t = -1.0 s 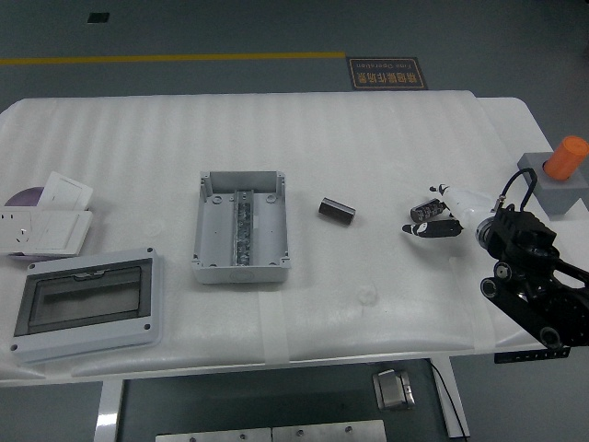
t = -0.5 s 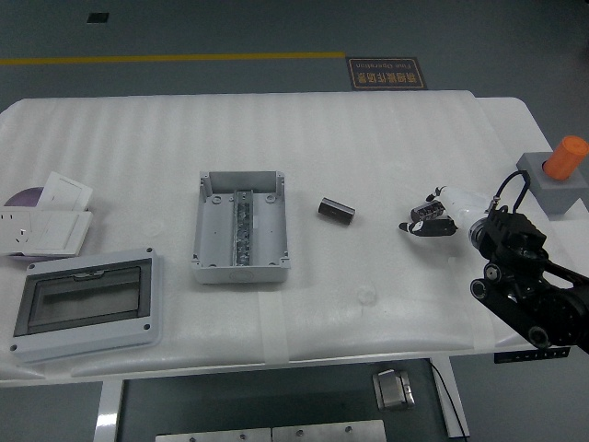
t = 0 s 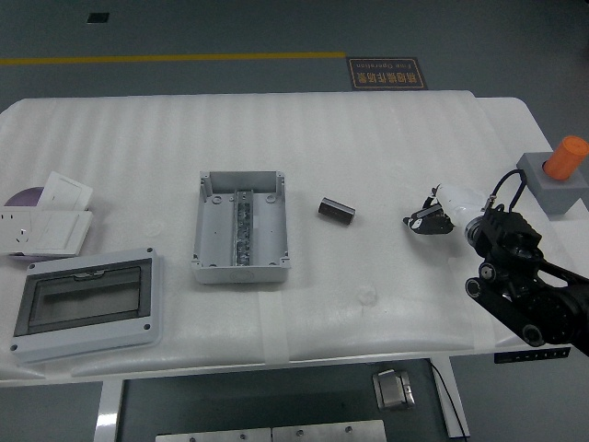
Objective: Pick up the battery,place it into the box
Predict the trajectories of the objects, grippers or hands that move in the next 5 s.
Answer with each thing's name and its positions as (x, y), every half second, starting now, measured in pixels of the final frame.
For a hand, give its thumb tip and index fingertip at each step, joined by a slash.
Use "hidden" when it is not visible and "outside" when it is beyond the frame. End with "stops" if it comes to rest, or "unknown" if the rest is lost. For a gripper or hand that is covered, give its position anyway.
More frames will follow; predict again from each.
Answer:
black cylindrical battery: (427, 214) (427, 215) (426, 217) (425, 218) (412, 202) (327, 182) (271, 212) (258, 222) (269, 246) stops
right robot hand: (404, 220)/(423, 206) (405, 221)/(423, 209) (405, 223)/(423, 211) (404, 223)/(421, 212) (391, 206)/(406, 196) (303, 188)/(316, 174) (252, 222)/(258, 203) (241, 225)/(247, 189) (271, 214)/(280, 159) (327, 221)/(338, 174) (328, 227)/(337, 190)

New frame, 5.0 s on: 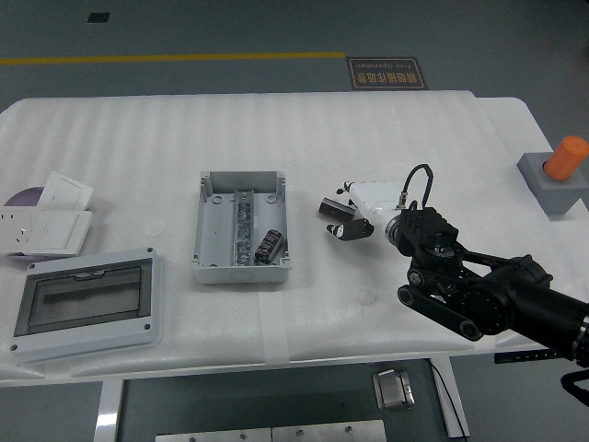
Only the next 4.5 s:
black cylindrical battery: (337, 211) (338, 213) (336, 212) (327, 189) (258, 204) (243, 223) (256, 256) (260, 257) stops
right robot hand: (328, 227)/(337, 192) (330, 223)/(335, 200) (330, 219)/(334, 202) (321, 198)/(323, 179) (253, 216)/(249, 192) (237, 234)/(231, 205) (249, 223)/(257, 164) (340, 169)/(369, 113) (424, 140)/(466, 101) (445, 142)/(490, 109)

